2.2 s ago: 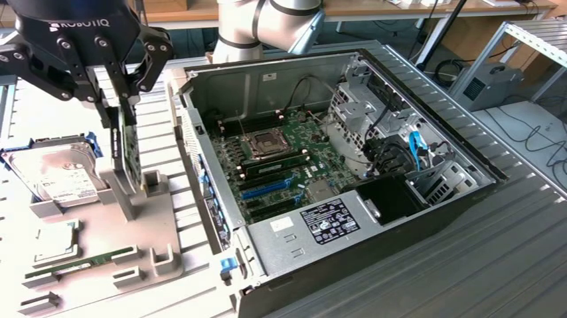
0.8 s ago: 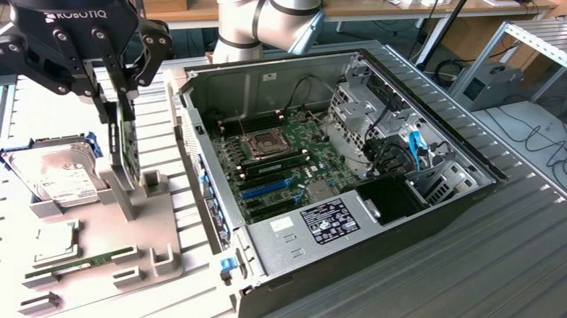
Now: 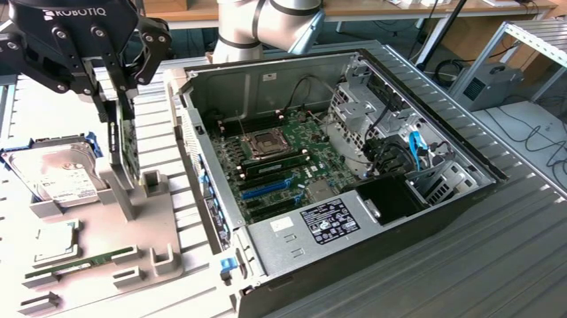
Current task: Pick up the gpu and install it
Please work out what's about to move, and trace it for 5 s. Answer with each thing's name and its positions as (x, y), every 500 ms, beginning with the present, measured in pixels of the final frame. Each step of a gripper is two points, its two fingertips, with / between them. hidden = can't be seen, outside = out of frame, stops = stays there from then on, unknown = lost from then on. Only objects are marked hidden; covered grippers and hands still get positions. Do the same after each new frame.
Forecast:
graphics card: (122, 138) (122, 137) (122, 137) (125, 137) (130, 136) (136, 135) (137, 135) (139, 134) stops
gripper: (129, 115)/(111, 117) (128, 114)/(111, 117) (128, 114)/(111, 117) (131, 114)/(114, 116) (136, 113)/(119, 115) (140, 112)/(124, 115) (143, 112)/(126, 114) (144, 112)/(127, 114) stops

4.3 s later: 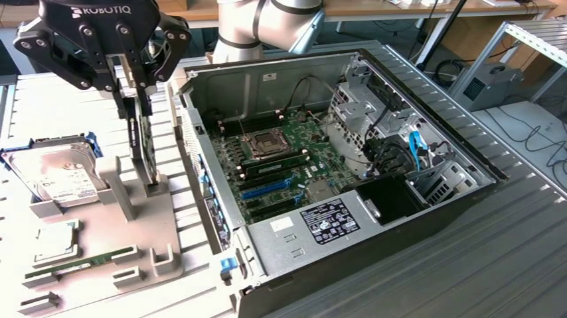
graphics card: (142, 134) (143, 134) (144, 134) (145, 133) (148, 133) (148, 133) (152, 132) (160, 130) (167, 129) stops
gripper: (146, 112)/(129, 114) (147, 112)/(130, 114) (148, 111)/(132, 114) (150, 111)/(133, 113) (153, 111)/(136, 113) (153, 111)/(136, 113) (156, 111)/(140, 113) (164, 110)/(148, 112) (173, 109)/(158, 111) stops

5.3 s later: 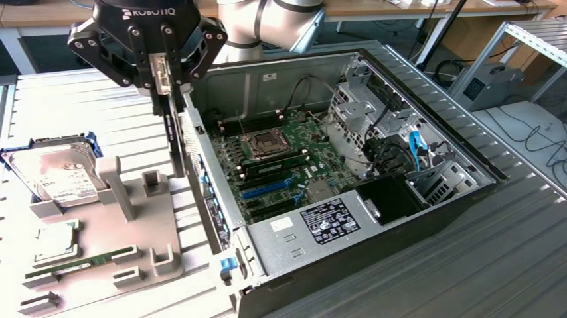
graphics card: (173, 127) (175, 127) (177, 127) (179, 126) (181, 126) (184, 126) (186, 125) (189, 125) (191, 125) (194, 125) (196, 124)
gripper: (178, 108)/(163, 110) (180, 108)/(165, 110) (182, 108)/(167, 110) (184, 107)/(169, 110) (186, 107)/(171, 109) (188, 107)/(174, 109) (191, 107)/(176, 109) (193, 106)/(178, 108) (196, 106)/(181, 108) (198, 106)/(184, 108) (201, 105)/(186, 107)

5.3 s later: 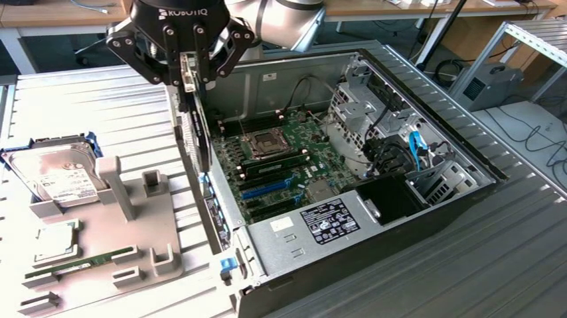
graphics card: (198, 124) (200, 123) (202, 123) (204, 122) (206, 122) (209, 122) (211, 122) (214, 121) (216, 121) (219, 120) (222, 119)
gripper: (202, 105)/(187, 107) (204, 105)/(189, 107) (206, 104)/(191, 106) (208, 104)/(193, 106) (210, 104)/(195, 106) (212, 104)/(198, 105) (215, 103)/(201, 105) (217, 103)/(203, 105) (219, 103)/(205, 105) (222, 102)/(208, 104) (225, 102)/(211, 104)

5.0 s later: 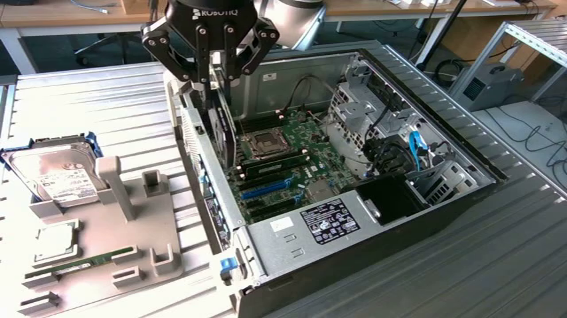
graphics card: (222, 119) (226, 119) (229, 118) (232, 117) (235, 117) (239, 116) (242, 116) (244, 115) (247, 114) (249, 114) (252, 113)
gripper: (225, 102)/(211, 104) (228, 101)/(214, 103) (231, 100)/(218, 102) (235, 99)/(222, 101) (238, 98)/(225, 100) (241, 97)/(228, 99) (243, 97)/(231, 98) (246, 96)/(233, 98) (248, 95)/(235, 97) stops

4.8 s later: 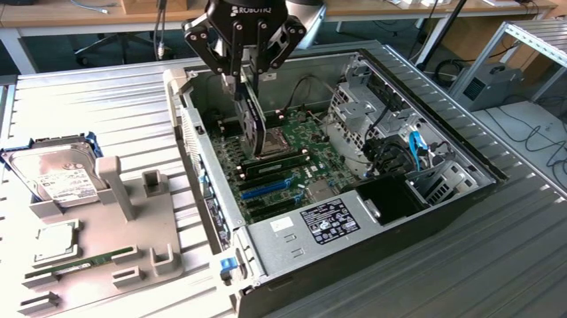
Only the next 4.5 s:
graphics card: (251, 113) (253, 112) (255, 112) (257, 111) (258, 110) (259, 108) (259, 106) (259, 103) (260, 101) (261, 99)
gripper: (251, 94)/(239, 96) (253, 94)/(241, 95) (256, 93)/(243, 95) (258, 92)/(246, 94) (259, 91)/(247, 93) (260, 90)/(248, 91) (259, 87)/(248, 88) (259, 84)/(247, 85) stops

